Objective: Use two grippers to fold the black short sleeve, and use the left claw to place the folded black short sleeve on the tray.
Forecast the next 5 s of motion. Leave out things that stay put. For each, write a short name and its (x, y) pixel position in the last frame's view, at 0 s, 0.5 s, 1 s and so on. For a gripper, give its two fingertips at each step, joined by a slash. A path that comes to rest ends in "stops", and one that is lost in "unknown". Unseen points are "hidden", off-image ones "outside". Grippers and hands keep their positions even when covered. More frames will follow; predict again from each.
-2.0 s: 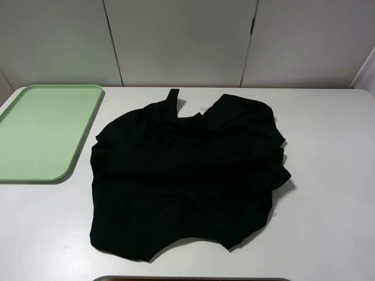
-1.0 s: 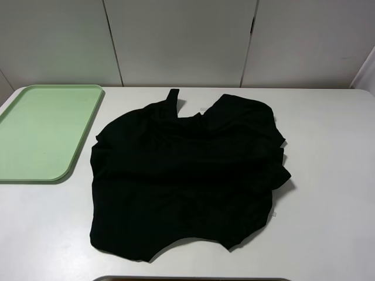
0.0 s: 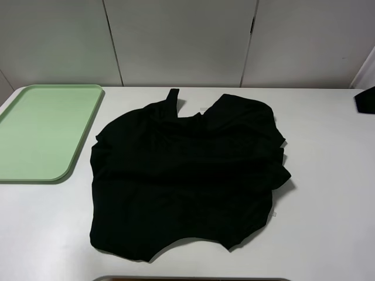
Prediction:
left gripper: outside outside (97, 197)/(105, 145) (99, 185)/(108, 138) (105, 167)/(113, 128) (115, 170)/(121, 133) (124, 168)/(129, 134) (127, 169)/(132, 136) (124, 172)/(130, 139) stops
right gripper: (355, 97)/(359, 112) (323, 105)/(323, 137) (291, 114)/(287, 163) (271, 121)/(269, 175) (257, 136)/(254, 182) (248, 141)/(244, 186) (246, 146)/(243, 189) (243, 152)/(240, 193) (238, 159)/(237, 197) (237, 165)/(236, 199) (237, 172)/(237, 193)

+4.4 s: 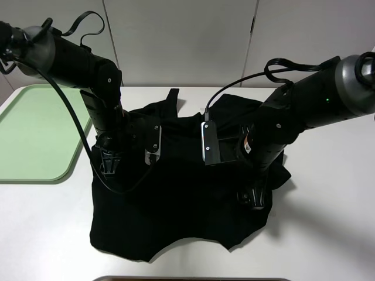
black short-sleeve shirt: (185, 174) (185, 174) (185, 174) (185, 174) (185, 174) (181, 171) (179, 154) (182, 130) (178, 109) (177, 99) (186, 73)
left gripper: (124, 172)/(130, 139) (124, 171)/(130, 140) (124, 171)/(129, 141) (125, 164)/(128, 149) (125, 159)/(126, 155) (115, 154)/(117, 150) (101, 128)/(102, 123) (92, 105)/(93, 101) (84, 71)/(85, 66) (80, 56)/(81, 51) (75, 23)/(76, 18)
right gripper: (237, 164)/(236, 200) (237, 171)/(237, 194) (238, 178)/(238, 188) (238, 181)/(238, 186) (238, 180)/(238, 185) (239, 171)/(239, 176) (251, 152)/(251, 156) (256, 110)/(257, 115) (263, 86)/(264, 91) (269, 78)/(270, 83) (279, 26)/(279, 31)

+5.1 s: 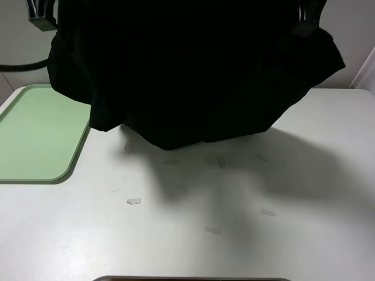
black short-sleeve shirt: (189, 66) (195, 51) (192, 50) (194, 51) (190, 57) (190, 63) (196, 70) (205, 72) (209, 75) (213, 78) (215, 81)

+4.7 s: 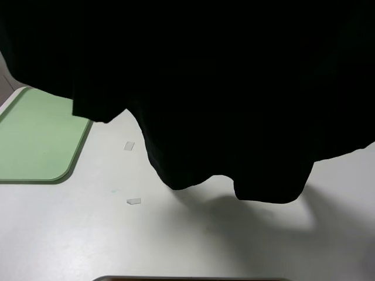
black short-sleeve shirt: (214, 79) (215, 83) (217, 86) (218, 90) (214, 90) (220, 106) (227, 122) (229, 130) (232, 136) stops
left gripper: outside outside outside (125, 47)/(127, 43) (139, 55)/(141, 52) (145, 75)/(147, 73) (144, 102)/(147, 99) (141, 118)/(145, 109) (139, 131)/(144, 115) (142, 126)/(145, 112) (120, 87)/(127, 78)
right gripper: outside outside outside (287, 5)/(290, 8) (283, 31)/(286, 33) (286, 56)/(289, 59) (283, 80)/(287, 83) (294, 100)/(311, 91) (311, 119)/(346, 96) (313, 106)/(352, 85) (315, 90)/(362, 75)

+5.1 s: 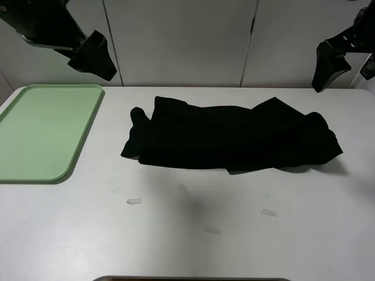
left gripper: (109, 81)/(117, 71) (42, 95)/(50, 82) outside outside outside outside outside outside outside outside outside
right gripper: (318, 93)/(366, 80) (316, 92)/(365, 81) (312, 92)/(361, 82) (310, 91)/(358, 83) (309, 91)/(357, 84) (306, 90)/(355, 85) (298, 82)/(345, 76) (296, 97)/(339, 92) (308, 122)/(347, 124) (310, 134)/(343, 140) (304, 138)/(332, 145)

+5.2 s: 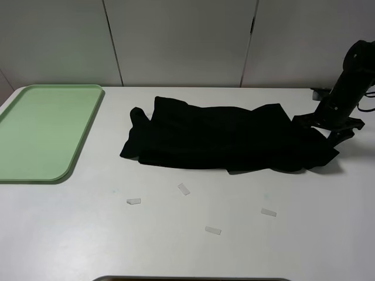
black short-sleeve shirt: (228, 138) (232, 138) (245, 134) (258, 134) (271, 134) (264, 136) (257, 137) (254, 135) stops
right gripper: (302, 139)/(328, 147) (313, 139)/(320, 141) (329, 114)/(334, 116) (333, 109)/(339, 111) (338, 105)/(343, 105) (315, 117)/(320, 117) (295, 124)/(300, 124) (283, 120)/(293, 119) (283, 102)/(316, 97) (283, 107)/(323, 102) (282, 125)/(318, 127)

